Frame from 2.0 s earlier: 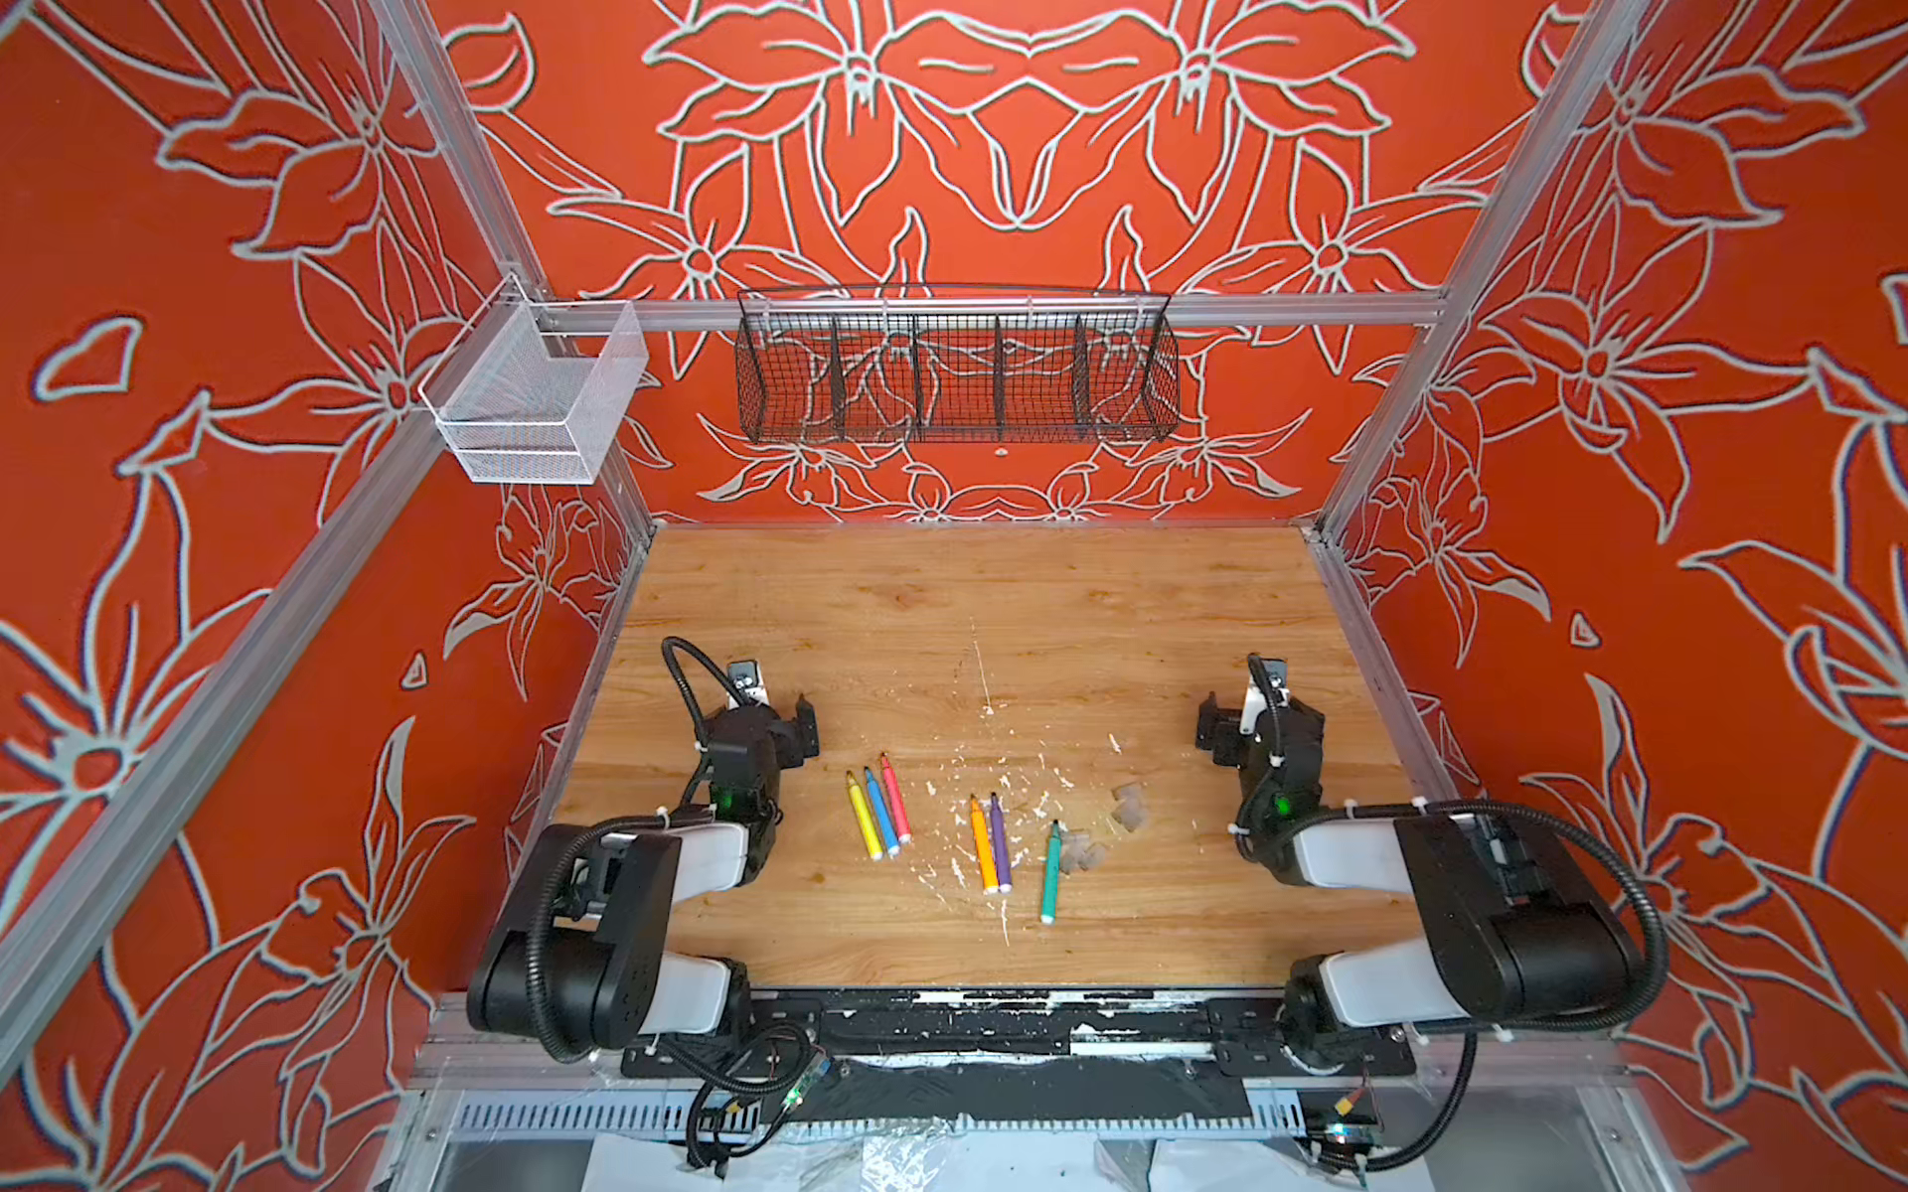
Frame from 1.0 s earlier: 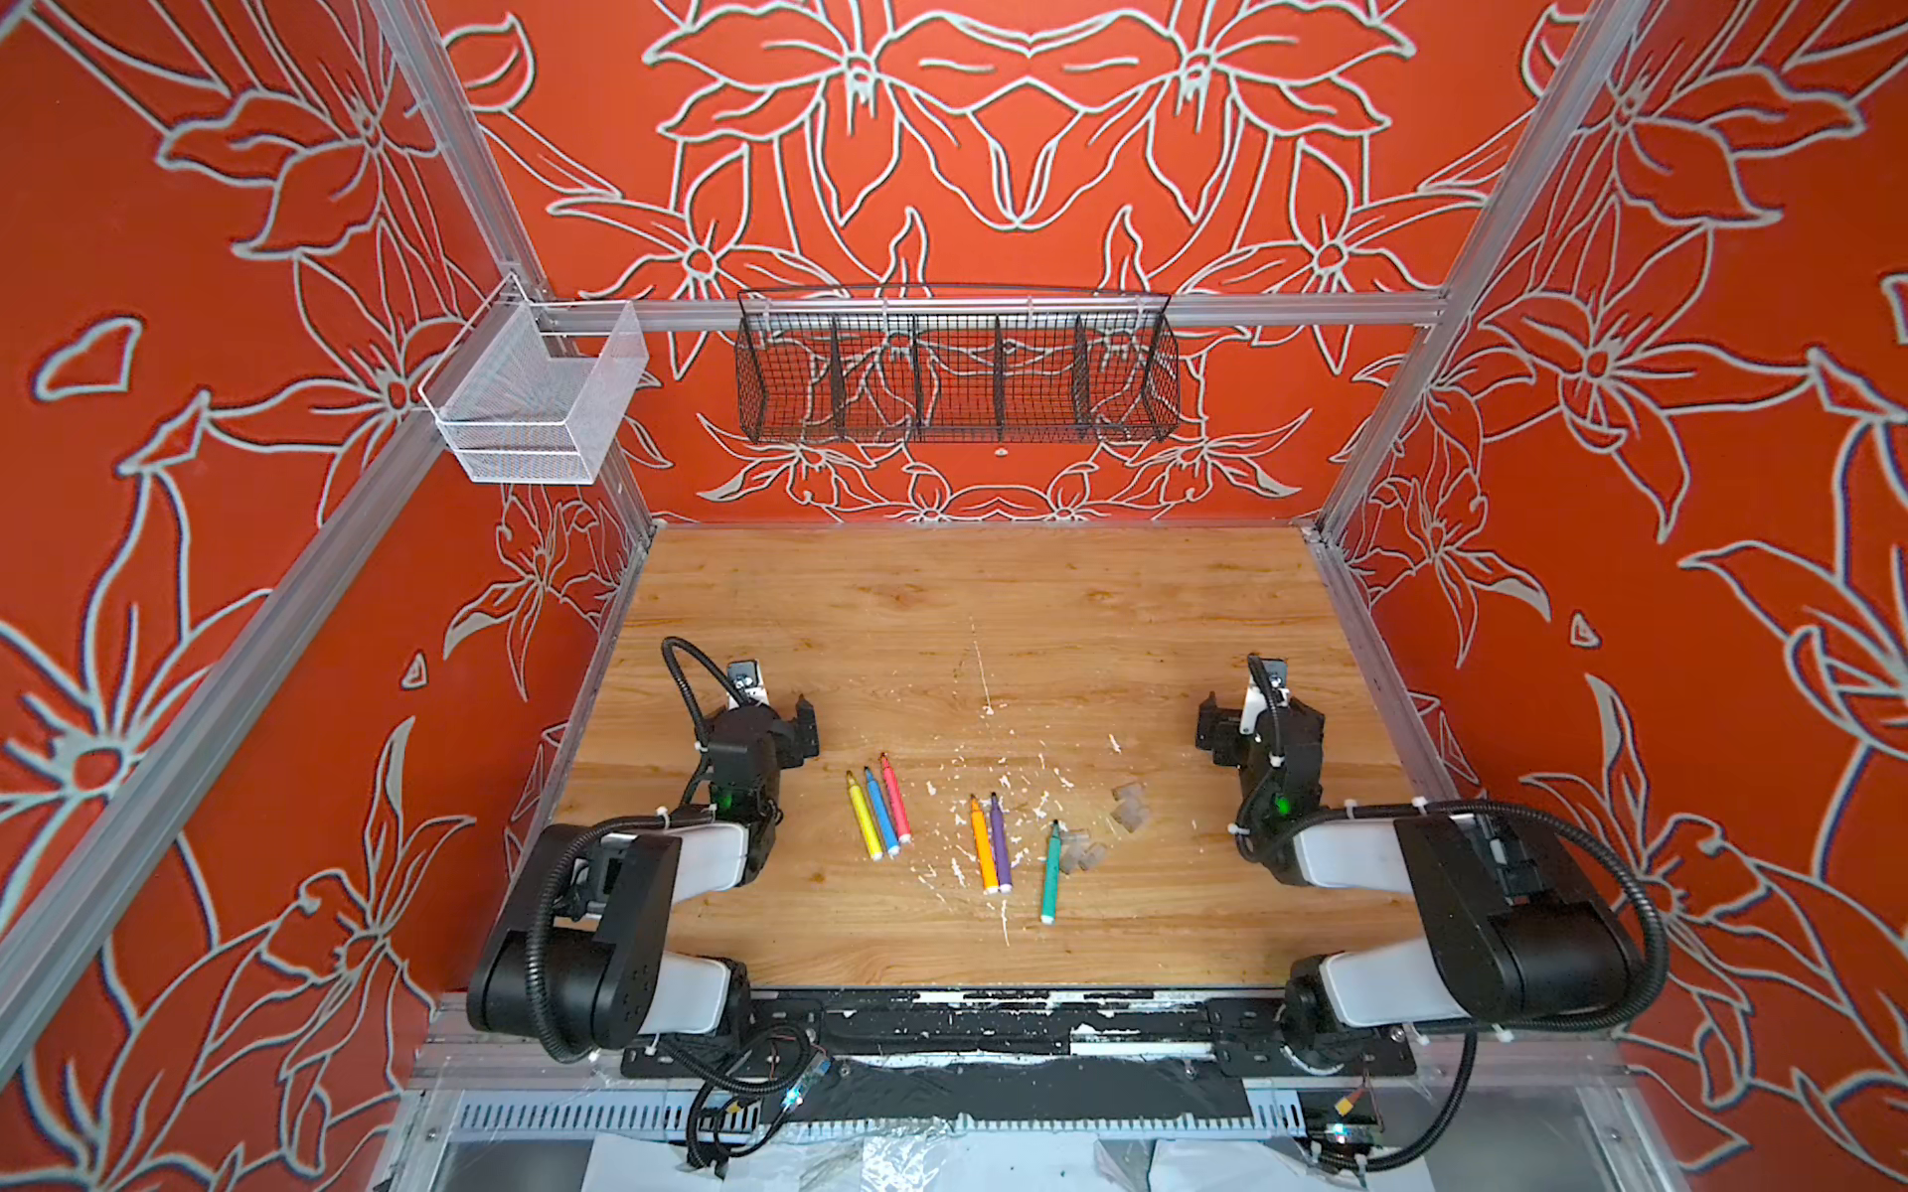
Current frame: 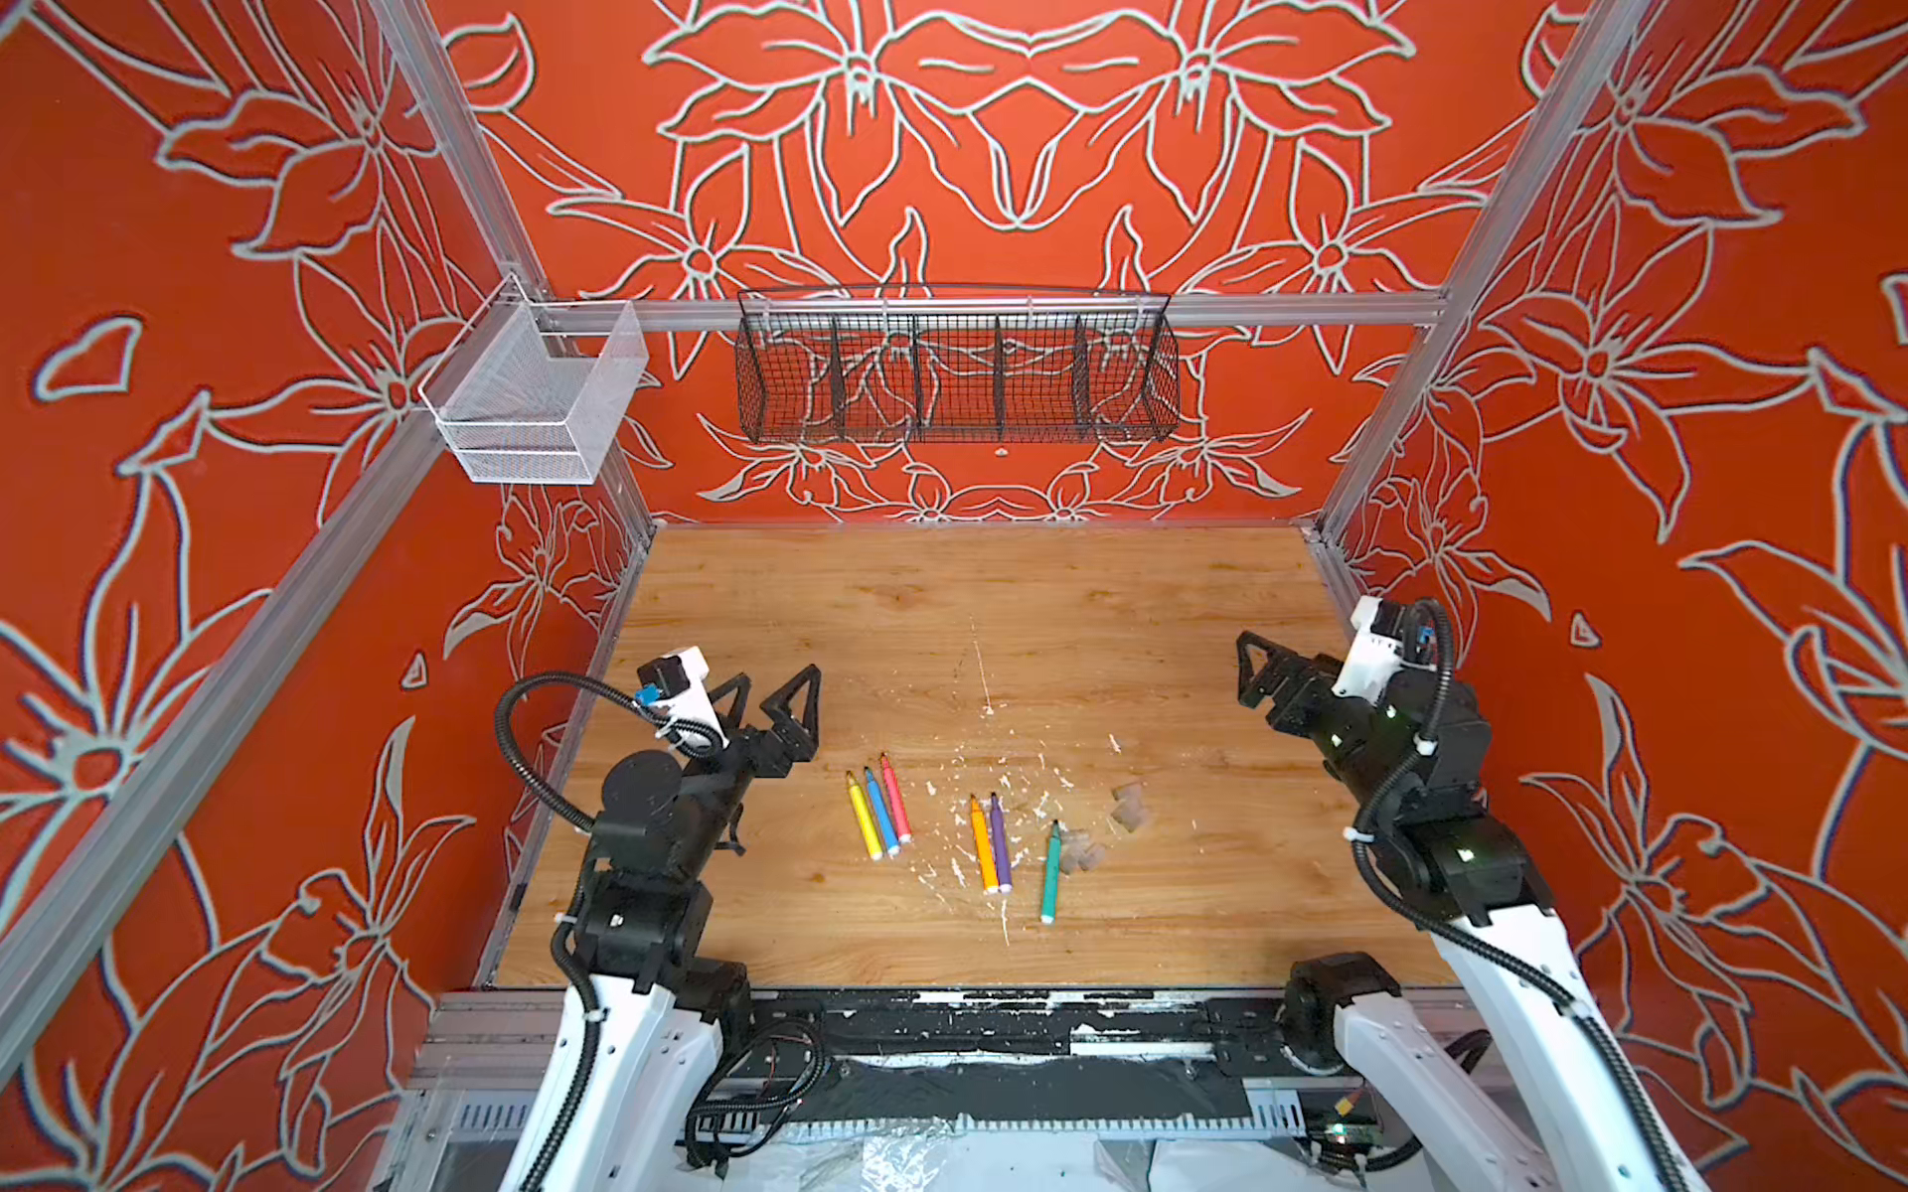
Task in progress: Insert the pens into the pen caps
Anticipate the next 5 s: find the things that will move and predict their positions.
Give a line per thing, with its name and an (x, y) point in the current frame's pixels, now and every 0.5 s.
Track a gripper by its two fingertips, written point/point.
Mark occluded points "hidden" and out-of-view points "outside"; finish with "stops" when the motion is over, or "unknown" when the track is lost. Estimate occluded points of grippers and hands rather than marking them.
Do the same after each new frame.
teal pen: (1049, 870) (1049, 870) hidden hidden hidden hidden hidden hidden hidden (903, 703) (926, 681)
left gripper: (742, 676)/(814, 668) (845, 711)/(898, 704) (993, 831)/(1046, 836) (1029, 897)/(1078, 900) (1033, 900)/(1078, 903) (1039, 897)/(1076, 900) (1042, 891)/(1070, 894) (1045, 884)/(1064, 887) (1011, 807)/(1028, 810) (920, 739)/(938, 740) (914, 705)/(934, 705)
right gripper: (1243, 635)/(1312, 656) (1212, 698)/(1257, 700) (1215, 748)/(1241, 722) (1219, 758)/(1245, 724) (1222, 760)/(1246, 724) (1223, 760)/(1247, 725) (1224, 761)/(1248, 726) (1225, 763)/(1249, 727) (1225, 763)/(1249, 727) (1162, 718)/(1200, 708) (1083, 690)/(1129, 694)

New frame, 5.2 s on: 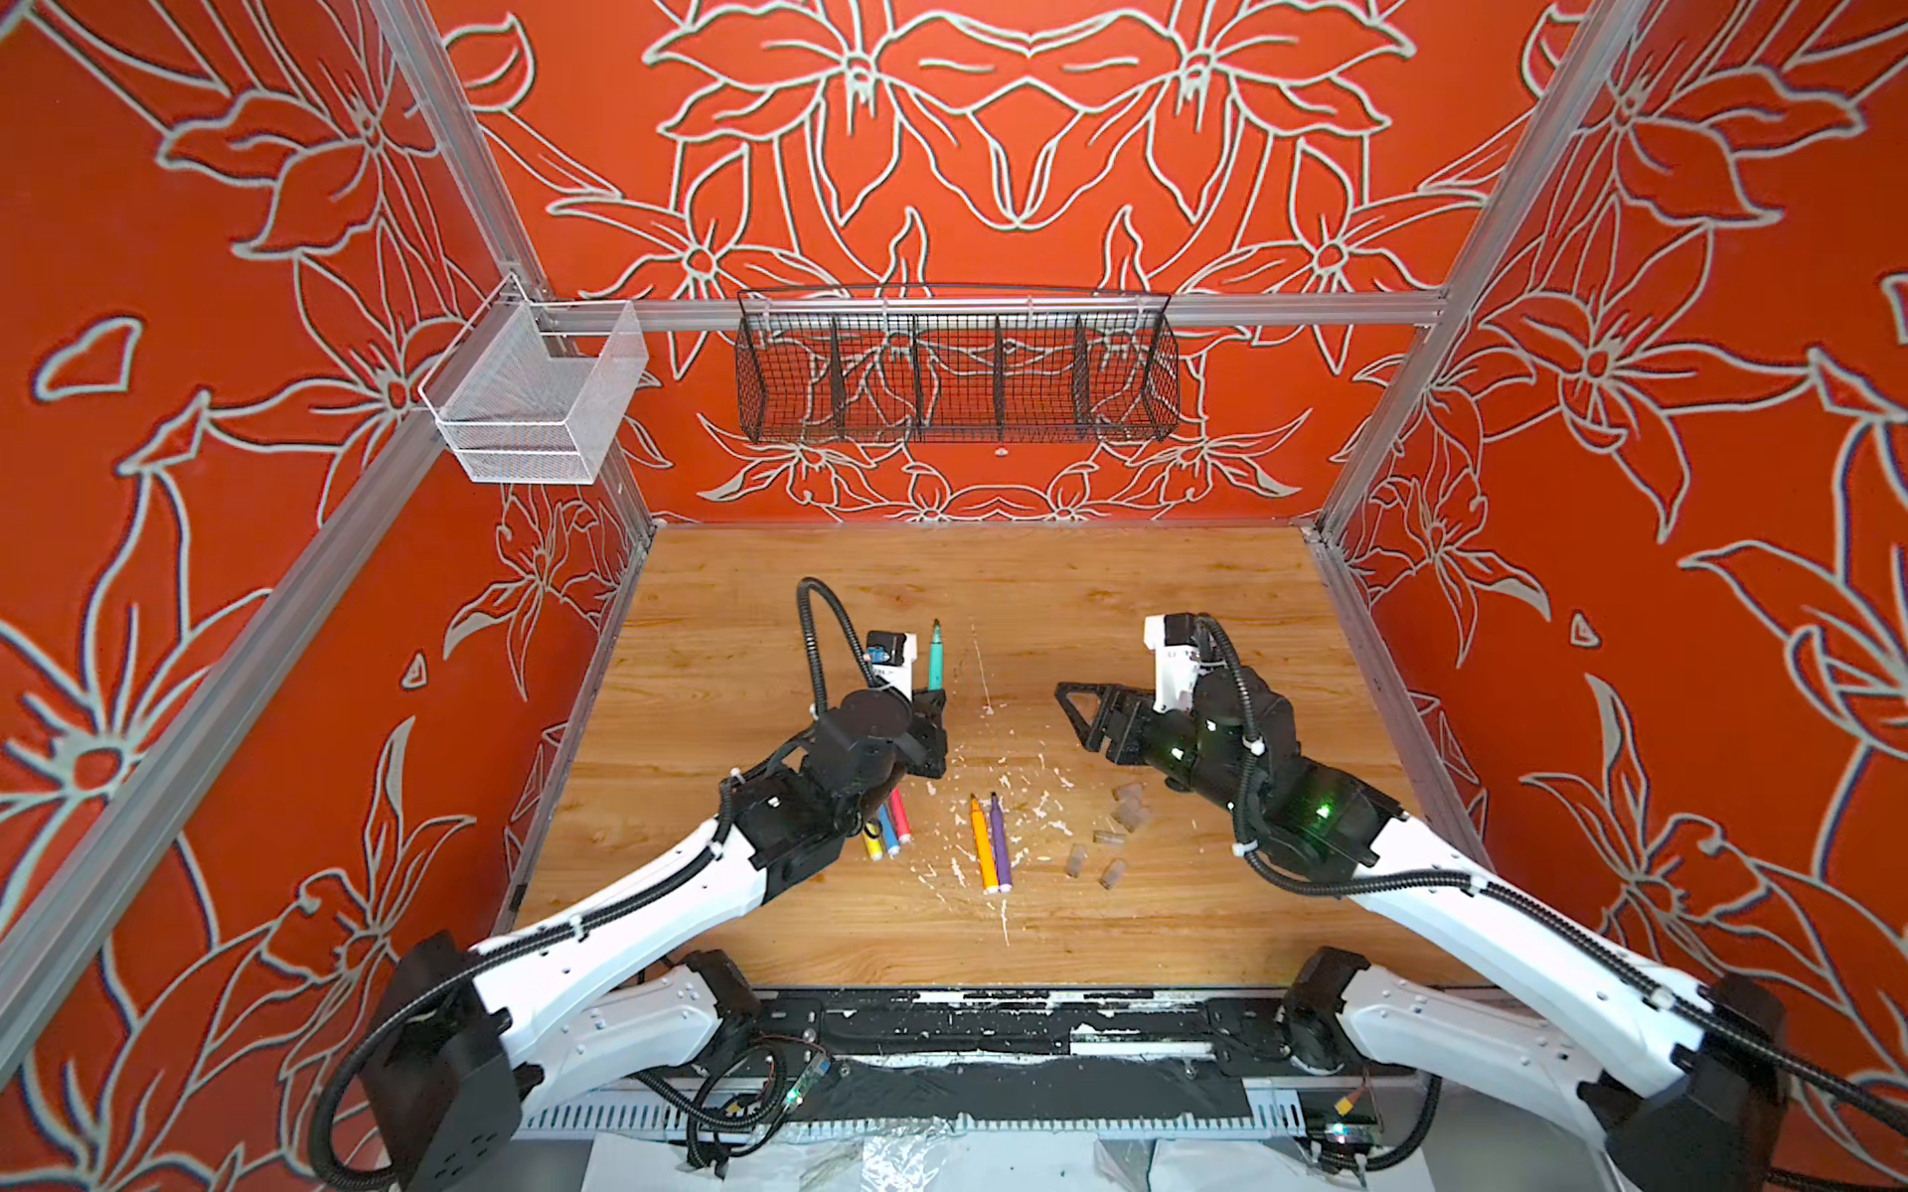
teal pen: (936, 670) (964, 682) (981, 691) (978, 694) (969, 698) (961, 701) (952, 706) (928, 715) (908, 712) (918, 706) (923, 705)
left gripper: (924, 694)/(945, 694) (952, 699)/(972, 703) (966, 706)/(984, 715) (966, 706)/(987, 712) (958, 707)/(981, 712) (951, 708)/(976, 712) (942, 713)/(969, 716) (918, 723)/(944, 724) (899, 719)/(926, 716) (909, 715)/(935, 712) (914, 714)/(940, 712)
right gripper: (1058, 685)/(1106, 691) (1006, 685)/(1052, 686) (966, 670)/(1005, 668) (975, 656)/(1008, 659) (994, 673)/(1027, 676) (1013, 690)/(1046, 693) (1041, 727)/(1073, 728) (1079, 818)/(1108, 814) (1081, 849)/(1111, 851) (1079, 853)/(1107, 860) (1078, 855)/(1101, 863)

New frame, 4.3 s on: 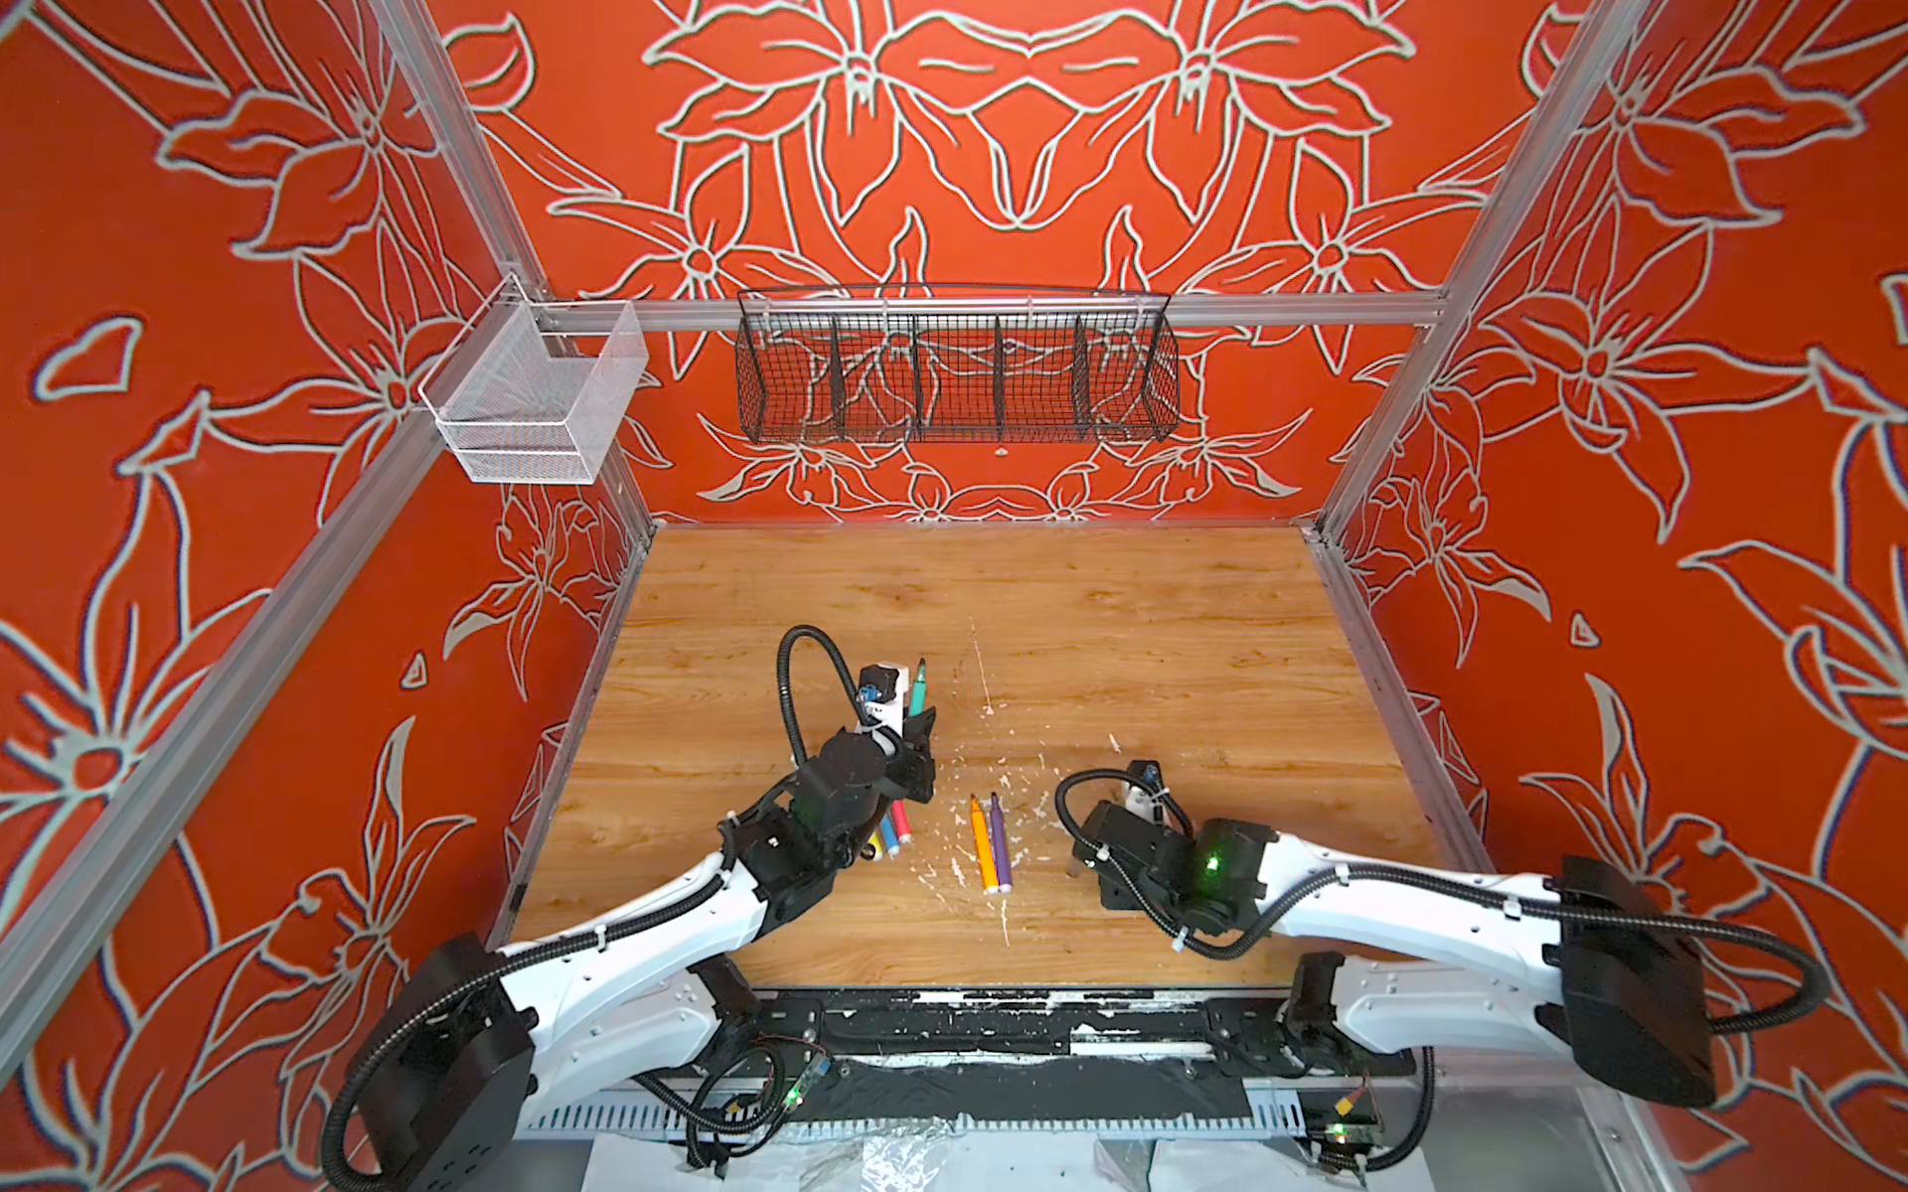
teal pen: (915, 706) (921, 705) (927, 704) (928, 701) (928, 701) (944, 714) (959, 720) (969, 728) stops
clear pen cap: hidden hidden hidden hidden hidden hidden (1086, 715) (994, 673) (986, 659) (984, 662) (979, 677)
left gripper: (906, 715)/(933, 712) (912, 714)/(938, 712) (918, 713)/(942, 712) (919, 710)/(944, 709) (919, 710)/(946, 708) (935, 723)/(963, 723) (950, 729)/(983, 729) stops
right gripper: (1079, 852)/(1109, 858) (1078, 855)/(1103, 862) (1077, 857)/(1098, 865) (1082, 856)/(1098, 864) (1101, 844)/(1116, 848) (1124, 795)/(1137, 794) (1085, 712)/(1099, 708) (996, 669)/(1008, 663) (986, 650)/(998, 644) (981, 653)/(993, 644) (974, 668)/(988, 662)

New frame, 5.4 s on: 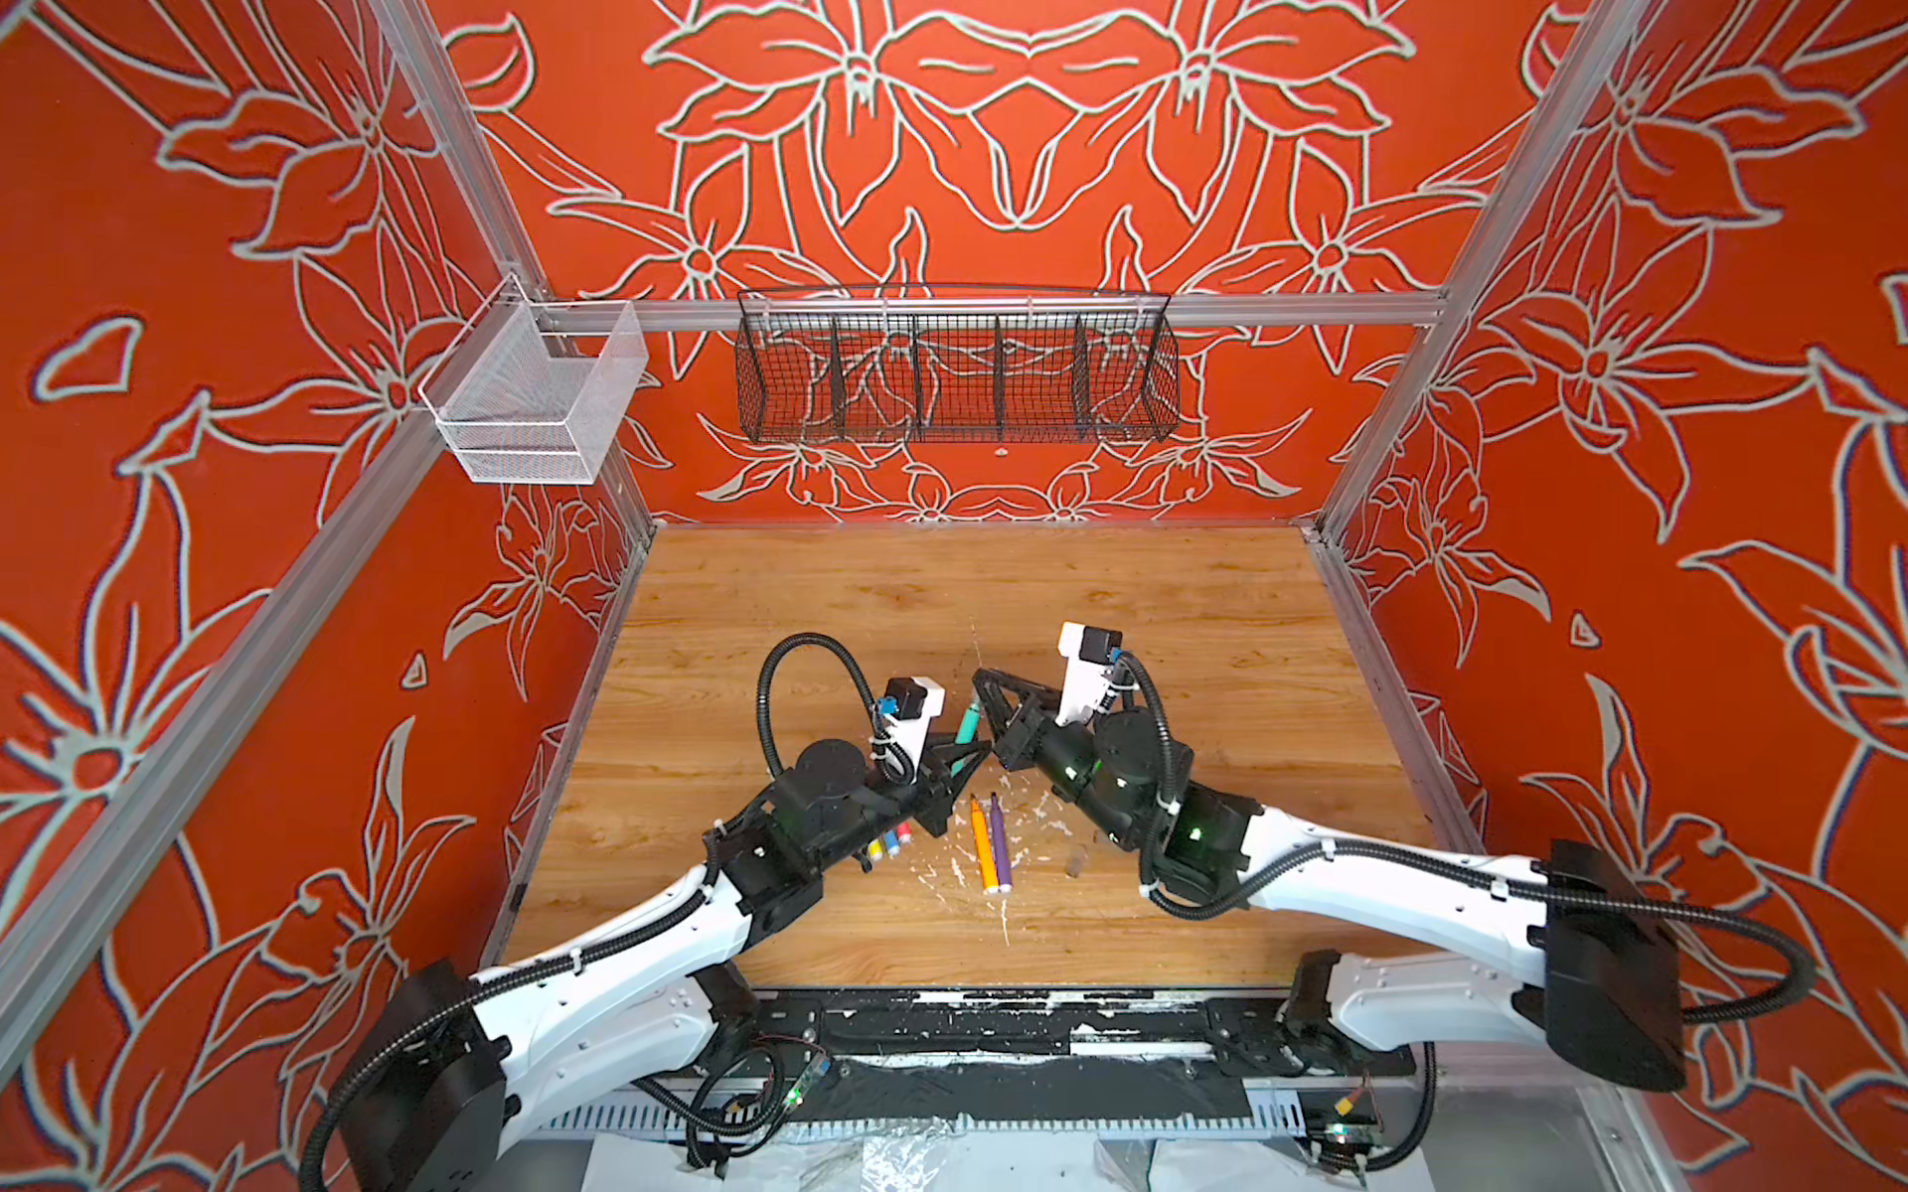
teal pen: (963, 736) (961, 740) (944, 725) (938, 731) (936, 733) (936, 735) (936, 709) (931, 713) (923, 713) (910, 705) (904, 709)
clear pen cap: (978, 685) (972, 700) (953, 684) (947, 692) (945, 694) (945, 697) (948, 673) (946, 679) (941, 680) (928, 672) (921, 678)
left gripper: (954, 742)/(990, 742) (949, 749)/(983, 752) (933, 736)/(960, 741) (928, 736)/(962, 737) (927, 736)/(963, 736) (925, 740)/(959, 745) (924, 715)/(954, 727) (917, 721)/(949, 731) (909, 720)/(941, 729) (900, 709)/(930, 718) (894, 714)/(925, 719)
right gripper: (972, 676)/(987, 670) (968, 701)/(986, 692) (944, 736)/(977, 725) (933, 673)/(971, 665) (930, 660)/(969, 656) (932, 666)/(967, 663) (936, 641)/(963, 641) (933, 648)/(959, 648) (926, 650)/(953, 650) (915, 643)/(940, 643) (909, 650)/(934, 648)

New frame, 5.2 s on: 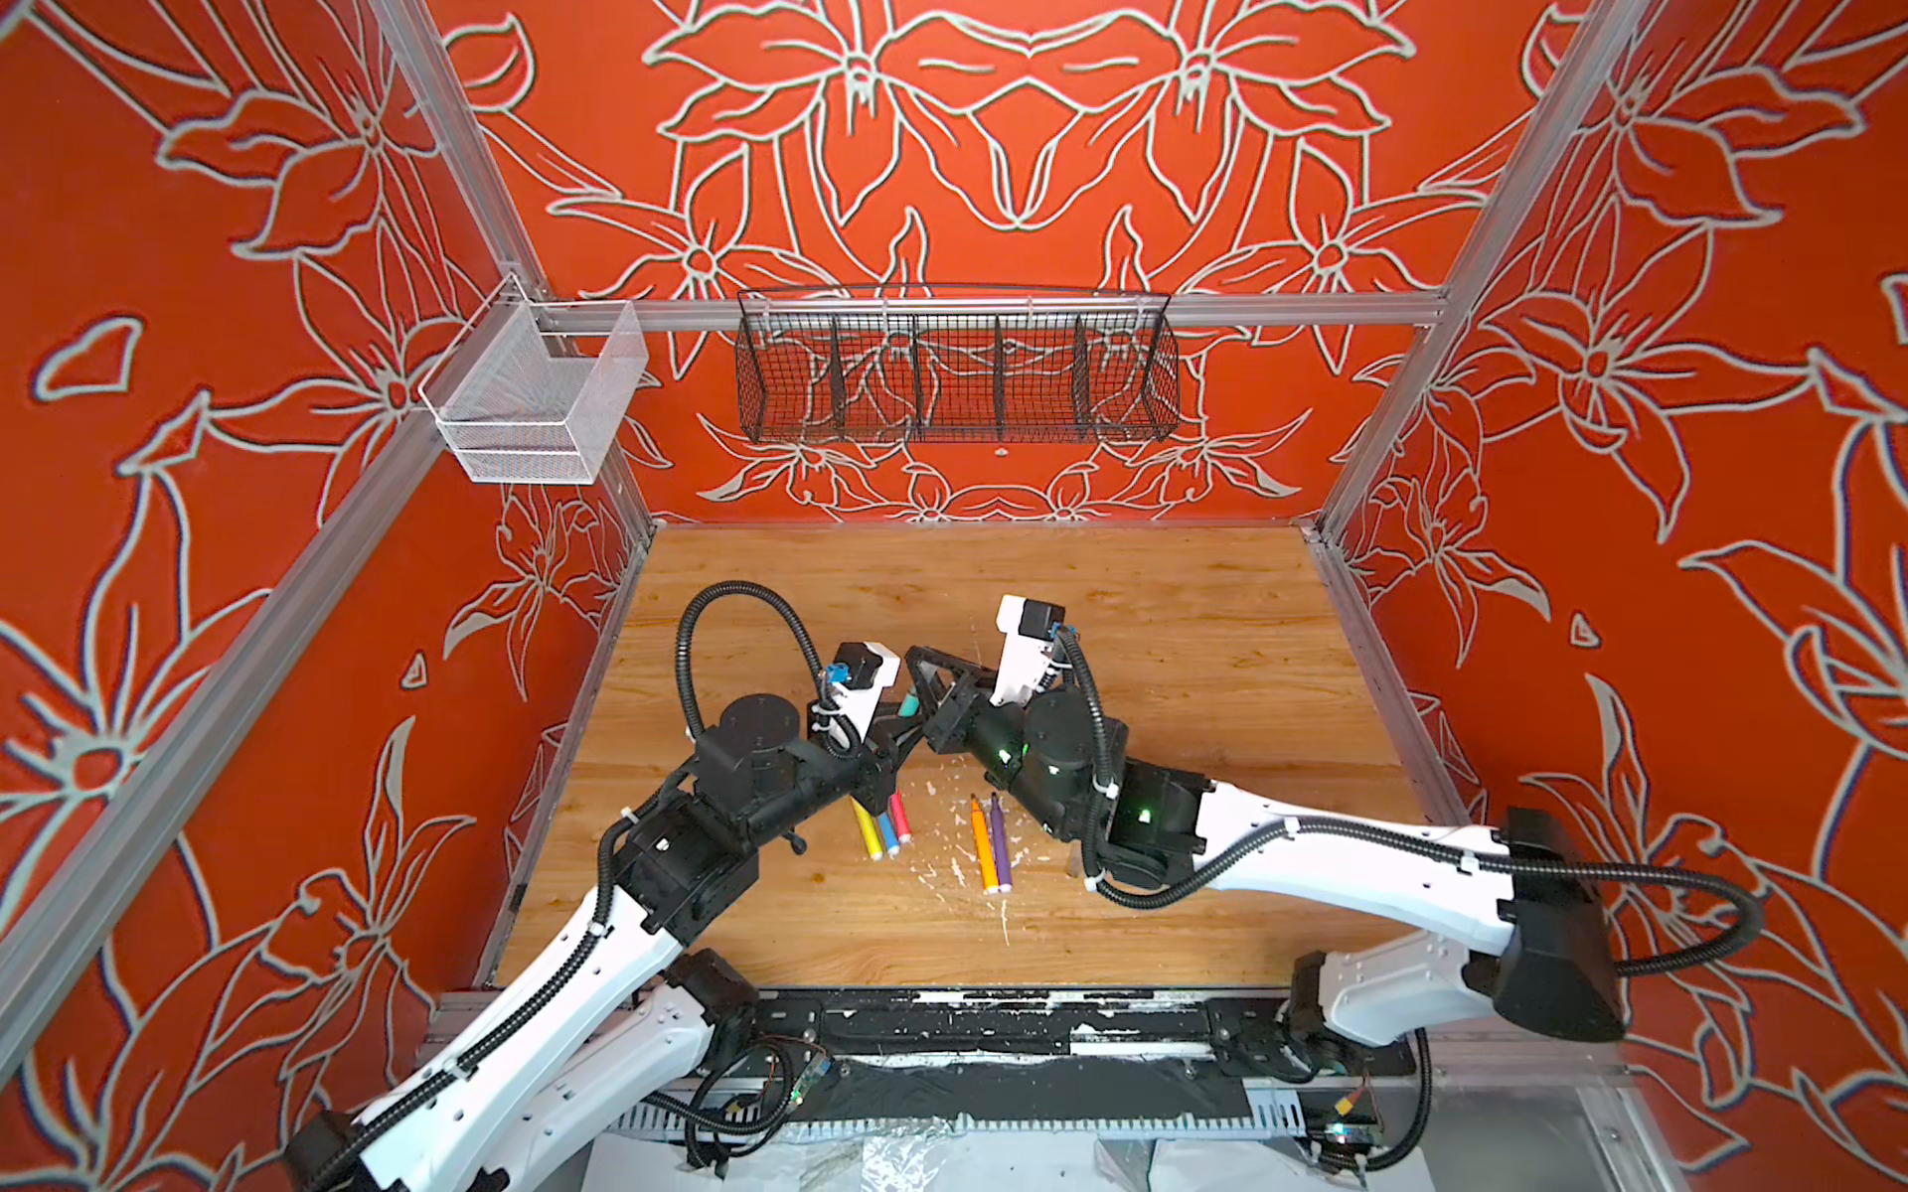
teal pen: (903, 712) (855, 676) (908, 768) (939, 808) (954, 793) (951, 781) (944, 791) (937, 778) (933, 772) (933, 772) hidden
clear pen cap: (918, 682) (852, 635) (897, 721) hidden hidden hidden hidden hidden hidden hidden hidden
left gripper: (891, 718)/(924, 721) (845, 679)/(878, 677) (897, 769)/(918, 770) (935, 796)/(953, 799) (945, 796)/(963, 799) (939, 781)/(966, 784) (937, 791)/(963, 794) (929, 778)/(963, 784) (921, 763)/(967, 766) (935, 765)/(985, 768) (963, 829)/(1009, 832)
right gripper: (906, 656)/(933, 653) (958, 755)/(1000, 745) (1144, 709)/(1174, 701) (1212, 754)/(1233, 716) stops

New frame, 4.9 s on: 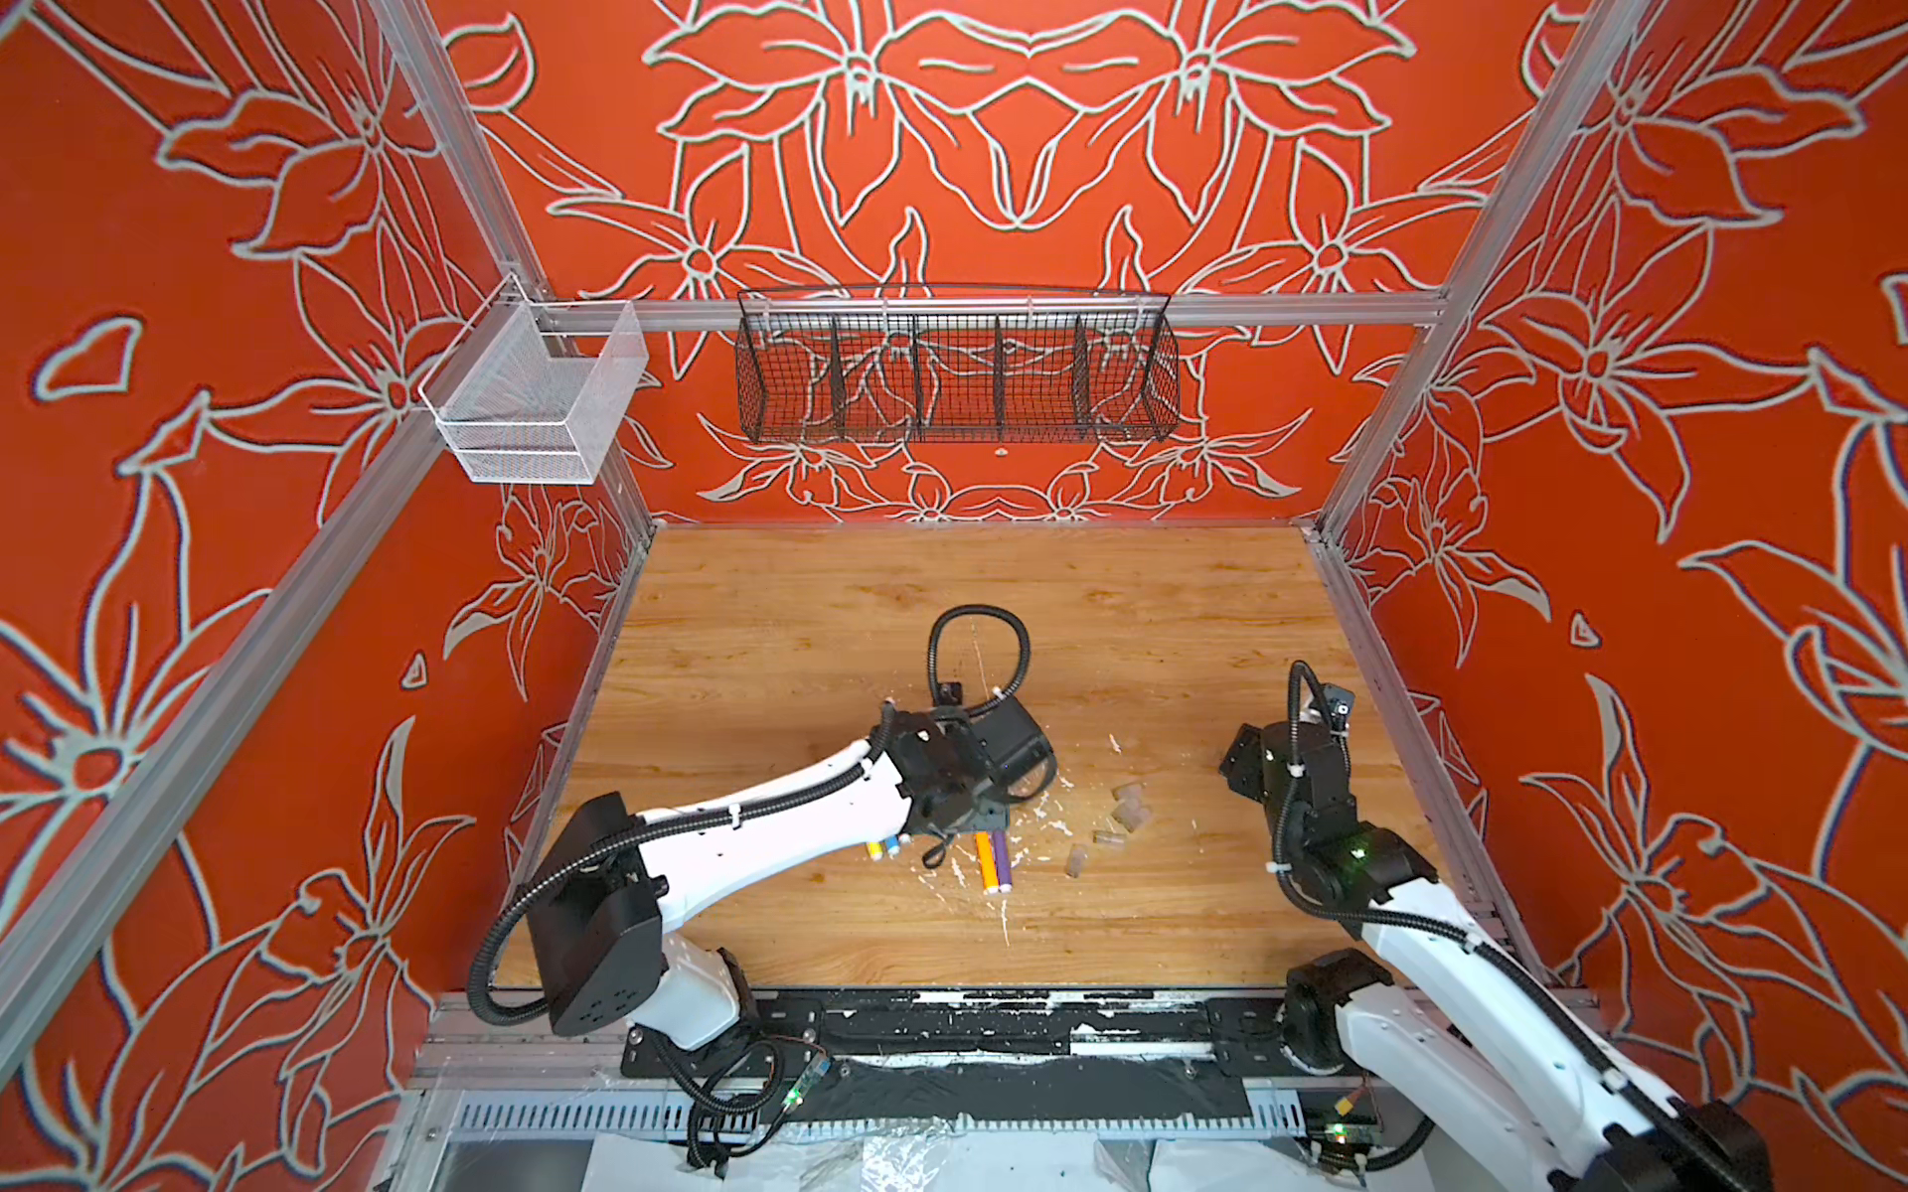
purple pen: (999, 840) (999, 840) hidden hidden hidden (999, 840) (999, 840) hidden (1045, 760) stops
left gripper: (954, 819)/(1002, 822) (991, 861)/(1032, 864) (995, 869)/(1033, 872) (990, 864)/(1024, 867) (990, 862)/(1015, 864) (993, 864)/(1011, 864) (1008, 846)/(1026, 847) (1042, 787)/(1060, 793) (1027, 772)/(1045, 784) stops
right gripper: (1219, 766)/(1243, 727) (1219, 766)/(1243, 727) (1219, 766)/(1243, 727) (1219, 766)/(1243, 727) (1219, 766)/(1243, 727) (1219, 766)/(1243, 727) (1218, 754)/(1245, 727) (1194, 722)/(1227, 727) (1127, 735)/(1157, 734) (1070, 742)/(1101, 738) (1070, 733)/(1097, 727)

